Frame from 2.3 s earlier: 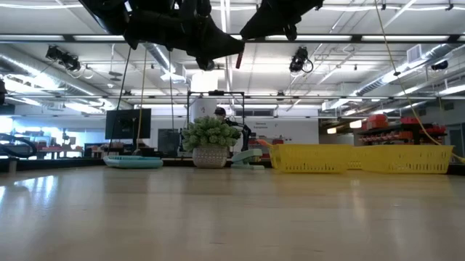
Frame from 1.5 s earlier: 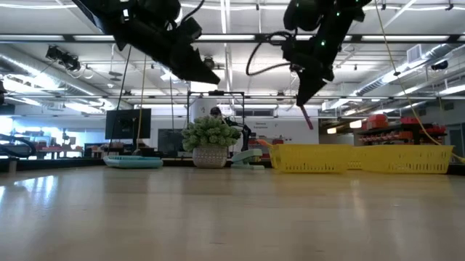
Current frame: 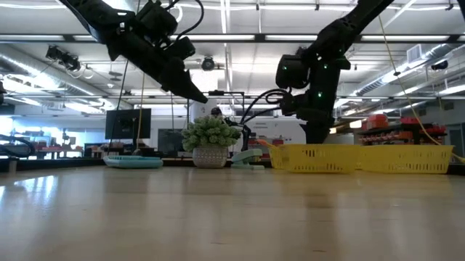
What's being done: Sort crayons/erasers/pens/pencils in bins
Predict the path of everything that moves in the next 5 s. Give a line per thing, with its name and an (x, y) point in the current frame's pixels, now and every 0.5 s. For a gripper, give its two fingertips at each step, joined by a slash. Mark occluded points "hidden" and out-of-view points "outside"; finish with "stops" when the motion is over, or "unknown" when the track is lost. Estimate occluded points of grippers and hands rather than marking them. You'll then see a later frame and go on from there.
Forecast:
robot's left gripper: (207, 101)/(207, 101) (204, 106)/(204, 106) (195, 115)/(195, 115) (186, 123)/(185, 122) (107, 149)/(103, 147) (7, 134)/outside outside outside outside outside (49, 137)/(41, 134)
robot's right gripper: (310, 158)/(310, 158) (305, 154)/(306, 154) (294, 99)/(297, 101) (281, 97)/(286, 103) (225, 69)/(230, 76) (228, 88)/(230, 91) (229, 83)/(231, 88) (233, 86)/(236, 91) (249, 89)/(249, 94) (252, 92)/(252, 97) (269, 79)/(269, 87)

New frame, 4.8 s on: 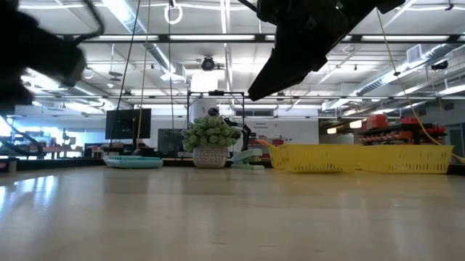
pink eraser: (1, 165) (179, 87) (266, 79) (269, 80) (272, 80) (276, 77) (276, 79) (276, 80) (284, 83) (321, 98) (358, 112)
robot's left gripper: outside (177, 89)/(174, 84) (262, 79)/(264, 80) (269, 79)/(270, 81) (270, 79)/(271, 81) (274, 75)/(275, 77) (273, 78)/(273, 80) (273, 78)/(274, 80) (274, 78)/(275, 79) (275, 77)/(275, 79) (258, 94)/(259, 97)
robot's right gripper: (252, 93)/(252, 98) outside/(304, 9) (295, 33)/(304, 48) (277, 60)/(288, 70) (271, 70)/(288, 83) (270, 70)/(287, 83) (274, 73)/(290, 85) (276, 75)/(287, 82) (278, 75)/(285, 80) (289, 85)/(290, 86) (355, 111)/(355, 111)

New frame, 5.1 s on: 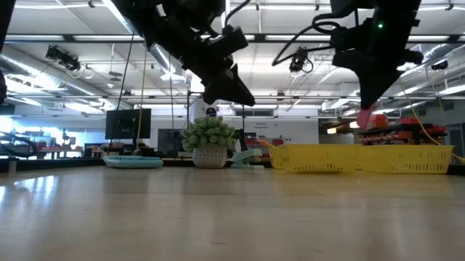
pink eraser: (365, 115) (399, 126) hidden hidden hidden hidden hidden hidden hidden hidden hidden
robot's left gripper: (253, 99)/(254, 103) (261, 95)/(261, 94) (236, 98)/(236, 98) (226, 112)/(226, 111) (221, 111)/(221, 111) (221, 112)/(221, 112) (221, 113)/(221, 113) stops
robot's right gripper: (365, 108)/(366, 108) (400, 115)/(401, 114) (408, 143)/(409, 142) (407, 147)/(408, 147) (413, 153)/(415, 152) (406, 156)/(412, 154) (381, 146)/(391, 143) (356, 135)/(363, 133) (356, 142)/(362, 142) (368, 144)/(374, 143) (364, 143)/(374, 142)

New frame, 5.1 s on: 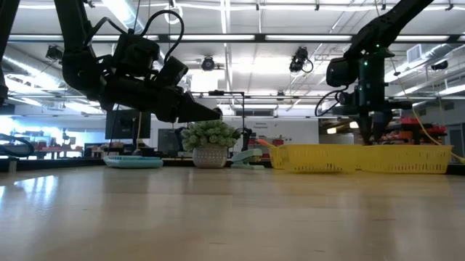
robot's left gripper: (220, 116)/(220, 116) (218, 124)/(217, 124) stops
robot's right gripper: (368, 143)/(377, 142) (366, 149)/(374, 148) (368, 147)/(376, 146) (377, 152)/(385, 151) (382, 151)/(390, 150) (375, 151)/(384, 150) (377, 152)/(386, 151) (378, 156)/(386, 155) (370, 155)/(379, 154) (368, 147)/(376, 146) (376, 147)/(384, 146)

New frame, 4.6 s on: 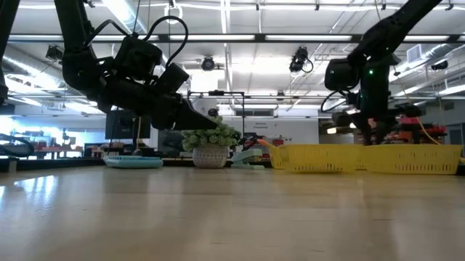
robot's left gripper: (217, 126)/(217, 126) (217, 126)/(217, 126) (217, 126)/(217, 127) (217, 125)/(217, 125) (200, 125)/(200, 125) (108, 67)/(105, 65) outside outside outside outside outside
robot's right gripper: (370, 147)/(378, 146) (375, 148)/(383, 147) (372, 145)/(380, 144) (350, 140)/(354, 137) (301, 90)/(306, 89) (270, 75)/(271, 79) (268, 34)/(265, 42) (288, 33)/(279, 43) (307, 43)/(295, 54) (315, 46)/(303, 56) (315, 65)/(305, 73)

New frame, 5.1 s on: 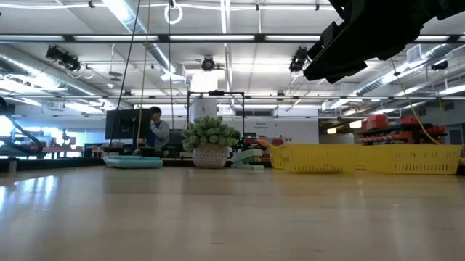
green eraser: hidden hidden hidden hidden (236, 128) (239, 158) (241, 177) stops
robot's left gripper: outside outside outside (139, 112)/(134, 110) (231, 127)/(233, 127) (240, 154)/(241, 155) (234, 159)/(236, 162) (231, 125)/(230, 128) (215, 135)/(214, 137) (229, 96)/(230, 95) (203, 79)/(203, 79)
robot's right gripper: (317, 67)/(307, 76) (315, 70)/(305, 78) (323, 78)/(314, 86) (377, 120)/(370, 125) (393, 71)/(390, 78) (396, 71)/(393, 77) (396, 72)/(392, 78) (401, 77)/(395, 81) (385, 75)/(382, 77) (322, 69)/(322, 73) (252, 105)/(253, 107)

